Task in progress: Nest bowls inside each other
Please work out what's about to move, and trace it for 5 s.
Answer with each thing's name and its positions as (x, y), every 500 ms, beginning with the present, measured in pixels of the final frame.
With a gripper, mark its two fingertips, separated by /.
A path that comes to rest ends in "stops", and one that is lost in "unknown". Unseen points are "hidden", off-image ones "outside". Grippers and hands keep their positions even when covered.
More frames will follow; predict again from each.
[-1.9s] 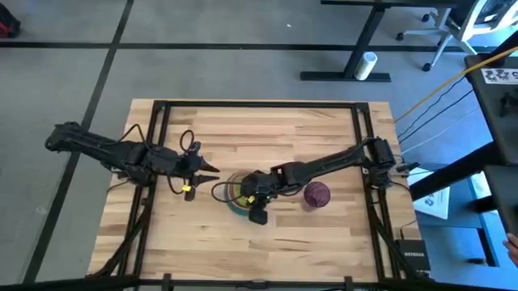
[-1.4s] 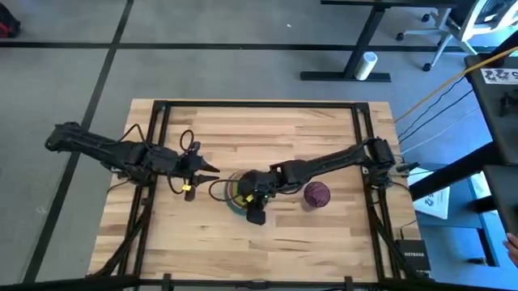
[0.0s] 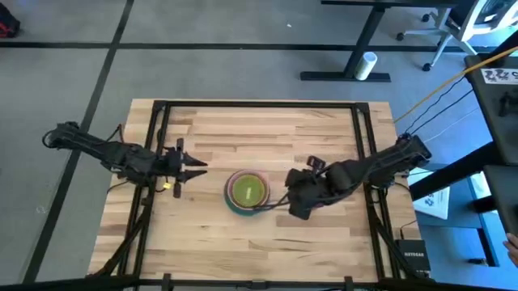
purple cup: (316, 195) (316, 195) (316, 195) (316, 195) (313, 194) (305, 190) (297, 187) (290, 185) (286, 184) stops
right gripper: (298, 196)/(295, 186) (303, 198)/(300, 188) (309, 200)/(304, 190) (311, 200)/(307, 193) (307, 199)/(304, 194) (299, 196)/(296, 191) (291, 193)/(289, 188) (284, 191)/(282, 186) (279, 190)/(277, 185) stops

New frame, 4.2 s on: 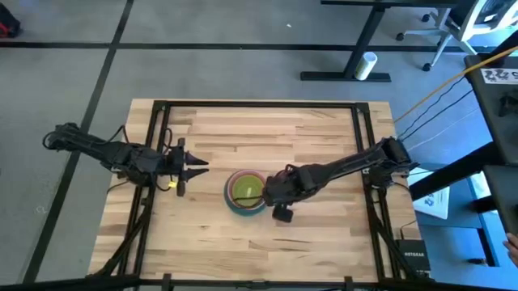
left gripper: (210, 170)/(210, 163) (210, 170)/(210, 163) (210, 170)/(210, 163) (210, 170)/(210, 163) (208, 170)/(208, 163) (193, 163)/(194, 156) (184, 161)/(186, 155) (186, 165)/(188, 158) (192, 169)/(193, 162) (197, 173)/(198, 167) (198, 172)/(198, 166)
right gripper: (278, 190)/(275, 185) (276, 190)/(274, 185) (275, 191)/(274, 186) (276, 192)/(274, 184) (274, 186)/(273, 178) (284, 171)/(284, 163) (297, 165)/(298, 158) (309, 164)/(310, 157) (314, 165)/(315, 159) (319, 166)/(320, 160) (319, 163)/(320, 158)

